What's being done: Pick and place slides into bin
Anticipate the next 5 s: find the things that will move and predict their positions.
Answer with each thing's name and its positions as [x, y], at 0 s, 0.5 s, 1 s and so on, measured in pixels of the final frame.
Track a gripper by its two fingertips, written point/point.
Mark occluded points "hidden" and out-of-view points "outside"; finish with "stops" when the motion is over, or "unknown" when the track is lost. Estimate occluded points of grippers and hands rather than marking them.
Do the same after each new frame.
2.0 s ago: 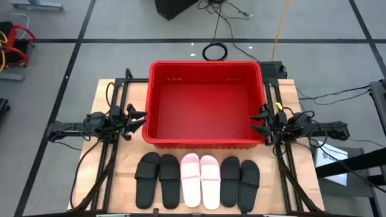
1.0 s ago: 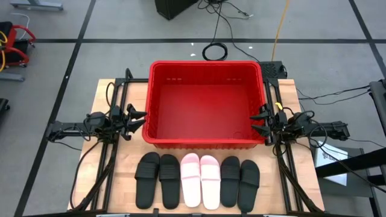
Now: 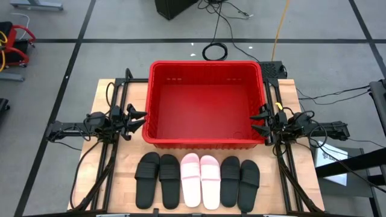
robot's left gripper: [147, 114]/[146, 121] [147, 114]/[146, 121] [147, 114]/[146, 121] [147, 114]/[145, 120] [145, 111]/[142, 113] [132, 100]/[125, 101] [110, 84]/[101, 88] [94, 61]/[84, 71] [99, 51]/[89, 64] [100, 52]/[89, 65] [103, 53]/[92, 66]
robot's right gripper: [250, 127]/[249, 120] [250, 127]/[249, 120] [251, 126]/[249, 120] [270, 118]/[266, 112] [277, 109]/[273, 103] [294, 104]/[288, 98] [317, 94]/[311, 86] [338, 82]/[334, 70] [360, 77]/[356, 60] [352, 88]/[343, 69] [328, 101]/[317, 84]

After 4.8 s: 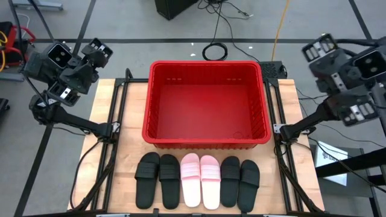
robot's left gripper: [102, 53]/[91, 66] [106, 55]/[96, 68] [113, 59]/[103, 71] [115, 60]/[105, 72] [118, 61]/[108, 74] [123, 65]/[114, 77] [124, 65]/[116, 77] [128, 61]/[121, 72] [128, 61]/[121, 72] [133, 64]/[126, 75] [134, 65]/[127, 76]
robot's right gripper: [351, 91]/[339, 72] [287, 113]/[277, 99] [263, 139]/[255, 131] [264, 176]/[261, 171] [257, 191]/[257, 185] [246, 204]/[245, 201] [244, 204]/[240, 201] [247, 178]/[238, 168] [234, 193]/[228, 183] [240, 192]/[237, 183] [245, 190]/[244, 182]

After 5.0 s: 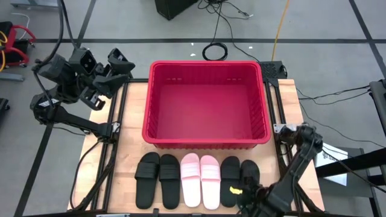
black slide sandal: [249, 186] [249, 186] [249, 186] [248, 186] [248, 186] [248, 187] [251, 193] [255, 199] [251, 198] [235, 179] [219, 142]
robot's left gripper: [134, 65]/[127, 76] [135, 67]/[128, 78] [116, 61]/[108, 73] [110, 61]/[102, 72] [111, 62]/[103, 73] [112, 62]/[104, 74] [112, 62]/[104, 74] [112, 60]/[105, 72] [113, 53]/[108, 64] stops
robot's right gripper: [245, 190]/[244, 182] [237, 195]/[238, 187] [242, 189]/[244, 182] [247, 185]/[250, 178] [249, 182]/[252, 177] [250, 183]/[251, 183] [254, 183]/[254, 183] [256, 182]/[256, 182] [247, 186]/[247, 186] [230, 168]/[230, 168] [220, 127]/[220, 127]

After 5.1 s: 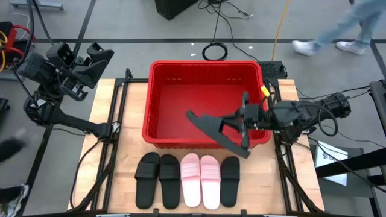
black slide sandal: [217, 133] [213, 104] [224, 96] [221, 95] [220, 96] [221, 98] [223, 97] [224, 96] [225, 101] stops
robot's left gripper: [113, 52]/[107, 61] [120, 54]/[114, 63] [124, 52]/[119, 62] [124, 50]/[120, 58] [120, 47]/[117, 56] stops
robot's right gripper: [219, 119]/[219, 119] [218, 92]/[218, 92] [226, 84]/[226, 84] [223, 85]/[224, 85] [214, 87]/[214, 87] [217, 90]/[217, 90] [220, 90]/[220, 90] [222, 87]/[222, 87] [224, 96]/[225, 95] [222, 93]/[223, 93] [221, 96]/[221, 95]

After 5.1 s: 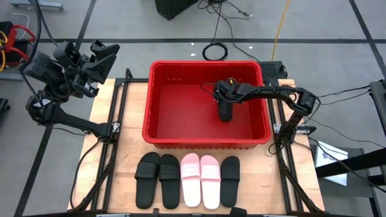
robot's left gripper: [118, 46]/[115, 55] [118, 46]/[115, 56] [120, 48]/[116, 58] [120, 49]/[116, 58] [120, 49]/[116, 59] [121, 49]/[117, 59] [121, 49]/[117, 59] [121, 49]/[117, 59] [121, 49]/[117, 59] [124, 52]/[121, 62] [124, 56]/[120, 67]
robot's right gripper: [221, 96]/[221, 95] [220, 96]/[220, 94] [222, 96]/[224, 92] [224, 94]/[226, 90] [218, 102]/[219, 98] [224, 99]/[225, 95] [222, 102]/[224, 98] [224, 98]/[226, 94] [221, 96]/[223, 92] [214, 85]/[215, 81] [228, 81]/[224, 77]

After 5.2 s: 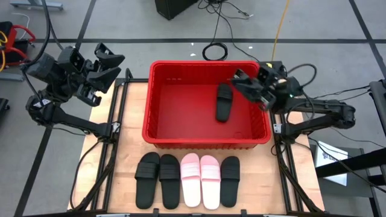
robot's left gripper: [124, 57]/[120, 68] [114, 50]/[109, 61] [113, 53]/[107, 64] [123, 59]/[117, 70] [126, 62]/[120, 72] [132, 67]/[127, 77] [133, 68]/[128, 79] stops
robot's right gripper: [240, 84]/[235, 80] [279, 105]/[272, 97] [275, 147]/[267, 137] [237, 171]/[231, 161] [221, 189]/[216, 181] [218, 198]/[215, 191] [224, 190]/[223, 183] [228, 191]/[228, 185] [229, 184]/[229, 179] [231, 180]/[231, 175] [229, 174]/[230, 169]

